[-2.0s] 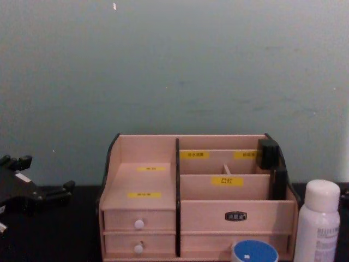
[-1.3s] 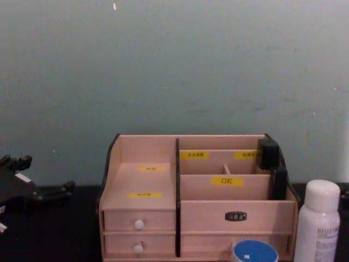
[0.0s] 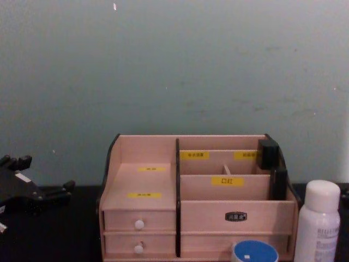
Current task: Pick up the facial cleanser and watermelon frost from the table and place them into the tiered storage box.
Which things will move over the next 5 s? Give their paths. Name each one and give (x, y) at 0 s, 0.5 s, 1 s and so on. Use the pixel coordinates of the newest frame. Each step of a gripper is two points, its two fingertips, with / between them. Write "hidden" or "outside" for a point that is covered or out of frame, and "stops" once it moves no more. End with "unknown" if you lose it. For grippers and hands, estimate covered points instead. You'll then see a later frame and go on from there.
white spray bottle: (318, 229) (318, 229) (318, 229) (318, 229) (318, 229) (318, 229) (318, 229) (318, 229) (318, 229) (318, 229) (320, 213)
robot's right gripper: (341, 188)/outside outside outside outside outside (311, 258)/(336, 227) (295, 253)/(321, 223) (292, 252)/(318, 222) (293, 249)/(316, 224) (296, 244)/(312, 227) (300, 232)/(315, 215)

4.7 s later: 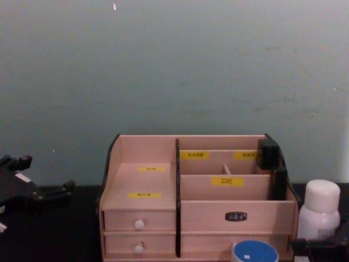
white spray bottle: (318, 229) (321, 202) (291, 151) (250, 114) (226, 112) (214, 116) (211, 123) (209, 131) (209, 139) (208, 147) (209, 152)
robot's right gripper: (297, 244)/(312, 227) (300, 212)/(315, 195) (274, 145)/(290, 132) (228, 117)/(245, 107) (203, 116)/(220, 108) (197, 118)/(214, 110) (194, 126)/(212, 118) (193, 131)/(210, 123) (191, 145)/(208, 136) (191, 153)/(208, 144) (193, 158)/(210, 148)

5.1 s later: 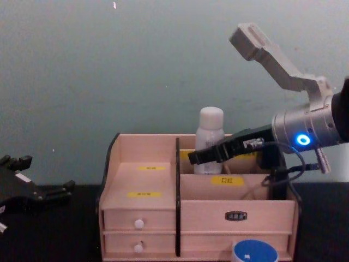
robot's right gripper: (193, 158)/(210, 148) (188, 160)/(214, 146) (188, 160)/(216, 145) (197, 138)/(226, 123) (237, 163)/(265, 143) (266, 233)/(289, 202) outside/(285, 231) outside/(276, 235) outside/(270, 236) outside/(264, 237) outside/(263, 238)

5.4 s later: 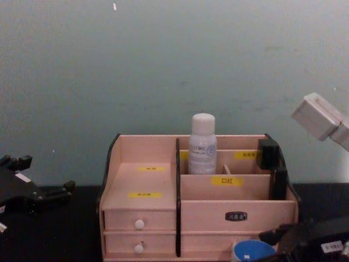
clear jar with blue lid: (254, 260) (254, 259) (257, 257) (261, 251) (229, 207) (196, 163) (163, 150) (150, 159) (143, 165) (143, 169) (142, 172)
robot's right gripper: outside/(263, 239) outside/(260, 241) outside/(259, 242) (249, 247)/(265, 226) (228, 190)/(245, 173) (185, 150)/(204, 137) (150, 138)/(171, 127) (139, 147)/(159, 136) (132, 155)/(152, 144) (133, 157)/(153, 146) (130, 159)/(156, 145)

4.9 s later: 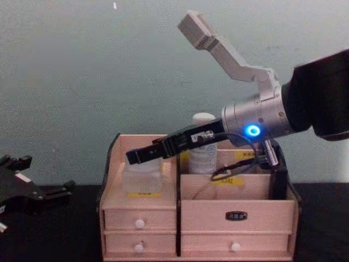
robot's right gripper: (131, 158)/(155, 145) (129, 160)/(158, 144) (131, 145)/(160, 132) (145, 116)/(174, 106) (204, 130)/(231, 117) (279, 146)/(310, 133) (321, 148)/outside (314, 175)/outside (306, 186)/(346, 171) stops

